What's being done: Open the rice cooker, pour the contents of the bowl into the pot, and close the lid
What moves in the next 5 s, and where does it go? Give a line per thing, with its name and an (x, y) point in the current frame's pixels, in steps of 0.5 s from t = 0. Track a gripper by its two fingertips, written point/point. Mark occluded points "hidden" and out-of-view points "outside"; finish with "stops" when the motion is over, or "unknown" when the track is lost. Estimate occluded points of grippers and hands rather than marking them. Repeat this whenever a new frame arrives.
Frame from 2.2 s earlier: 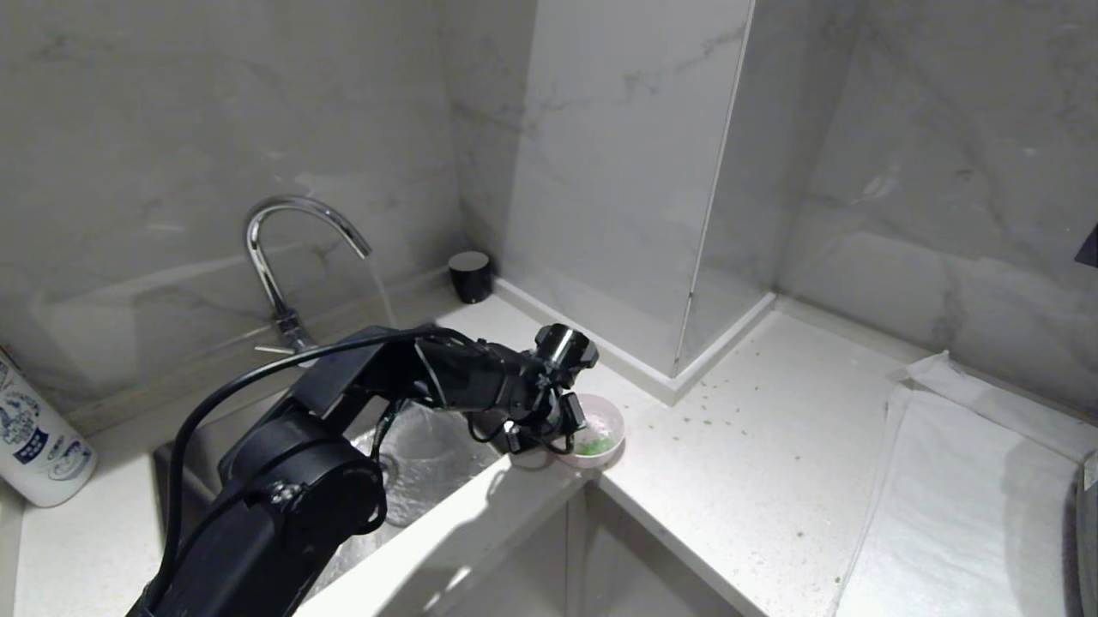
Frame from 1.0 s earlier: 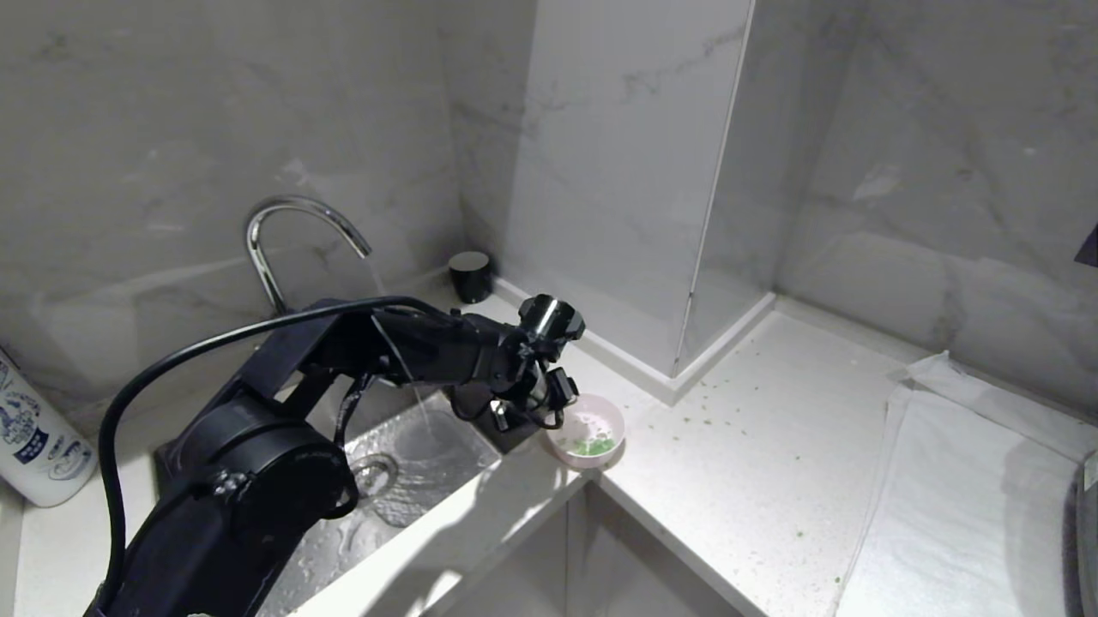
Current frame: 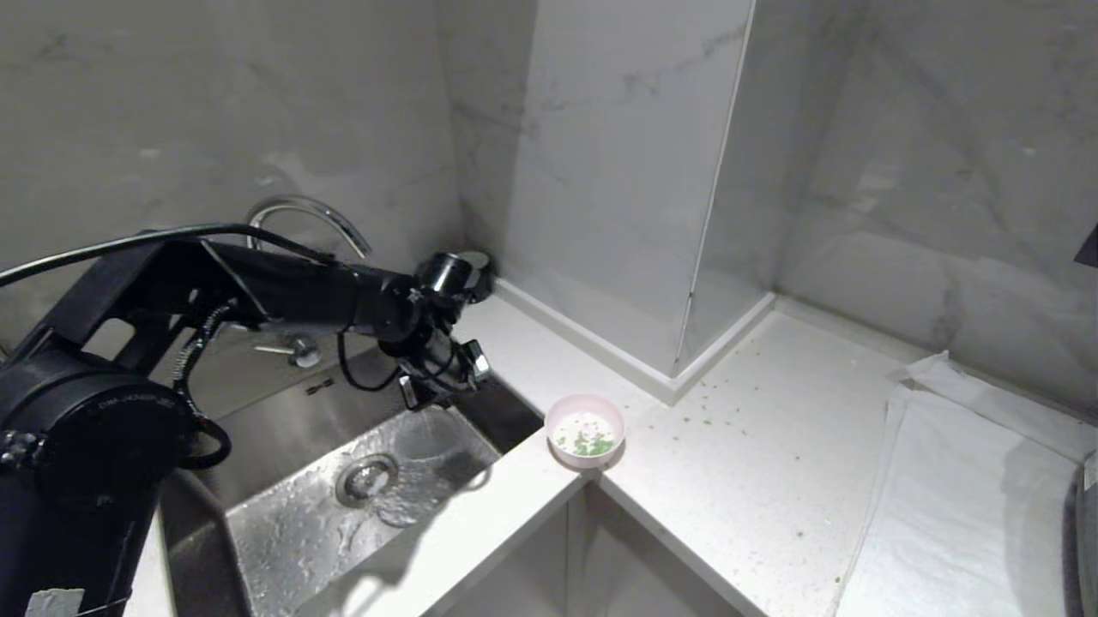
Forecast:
robot's left gripper: (454, 403)/(480, 390) (391, 407)/(393, 406) (304, 384)/(306, 382) (272, 377)/(274, 375) (272, 363)/(274, 362) (271, 349)/(273, 347) (267, 351)/(269, 350) (262, 348)/(264, 347) (257, 347)/(259, 346) (275, 352)/(277, 351) (310, 360)/(312, 358)

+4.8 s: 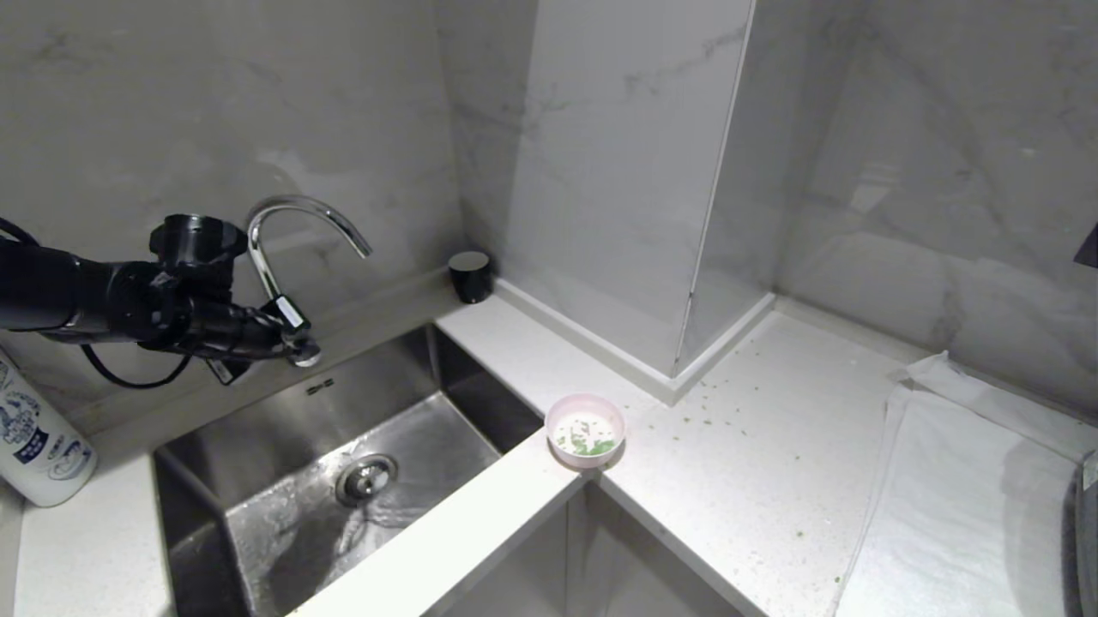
pink bowl: (585, 432) (585, 432) (585, 432) (585, 432) (585, 432) (585, 432) (585, 432) (585, 432) (585, 432) (585, 432) (518, 448)
robot's left gripper: (302, 350)/(303, 348) (306, 376)/(309, 375) (154, 404)/(157, 403) outside outside outside stops

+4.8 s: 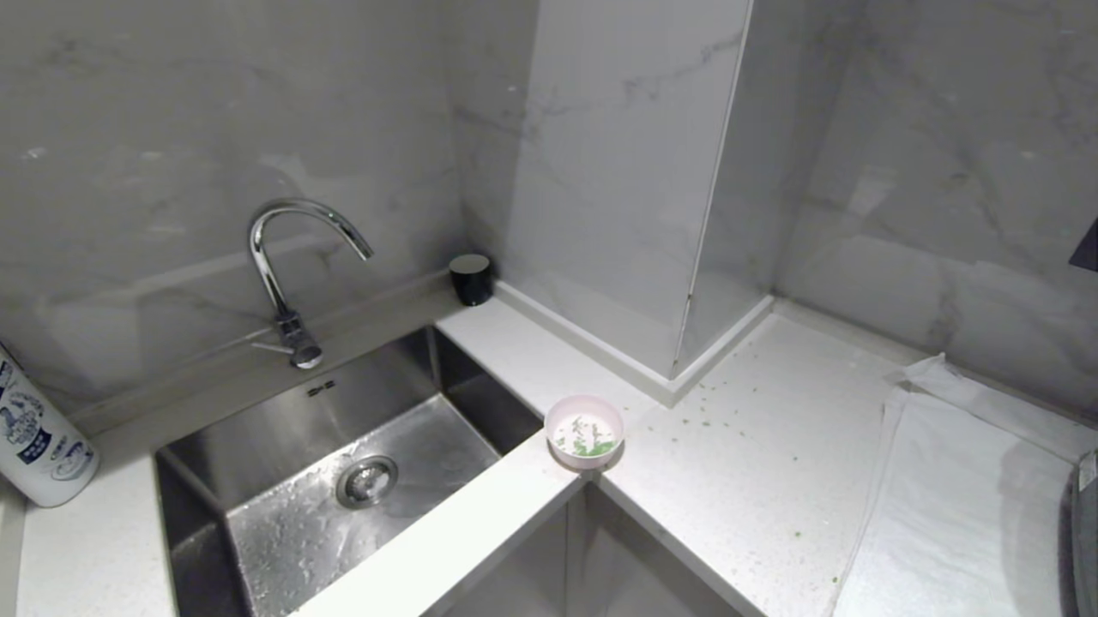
pink bowl: (585, 432) (417, 473) (249, 514) (139, 558) (38, 603) hidden hidden hidden hidden hidden hidden

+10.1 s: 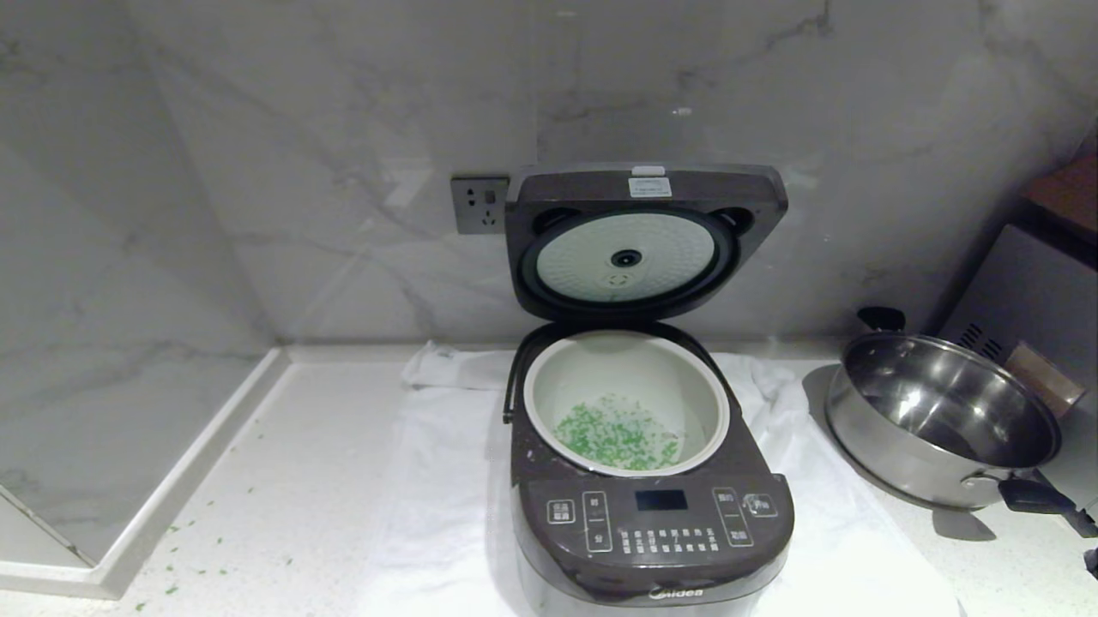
pink bowl: hidden hidden hidden (117, 607) (168, 592) (221, 549) (265, 509) (308, 470) (344, 447) (379, 425) (419, 407)
robot's left gripper: outside outside outside outside outside (167, 584)/(170, 582) (217, 535)/(221, 533) (259, 496)/(263, 494) (296, 466)/(299, 465) (331, 446)/(334, 445) (371, 426)/(374, 425)

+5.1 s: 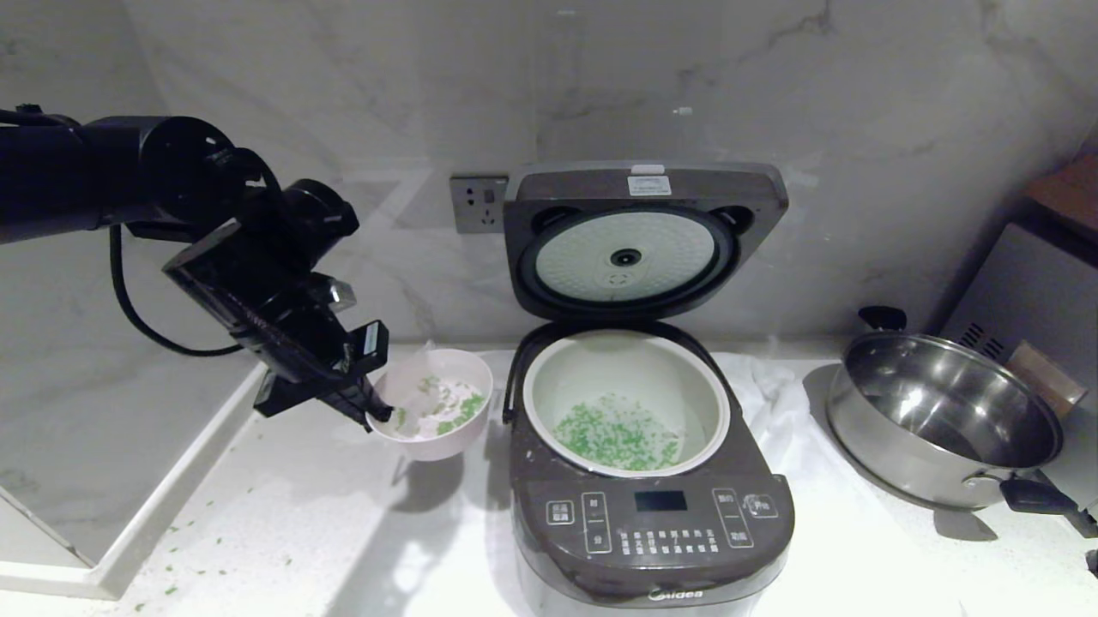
pink bowl: (429, 405) (451, 395) (486, 400) (520, 406) (548, 411) (576, 416) (604, 420) (613, 420) (612, 409) (621, 396) (635, 386)
robot's left gripper: (380, 423)/(383, 422) (402, 411)/(404, 410) (443, 417)/(446, 416) (466, 419)/(469, 418) (495, 426)/(498, 425) (520, 435)/(523, 435) (553, 447)/(556, 446) (566, 440)/(569, 439) (558, 424)/(561, 423) (573, 400)/(575, 399) (601, 406)/(604, 405)

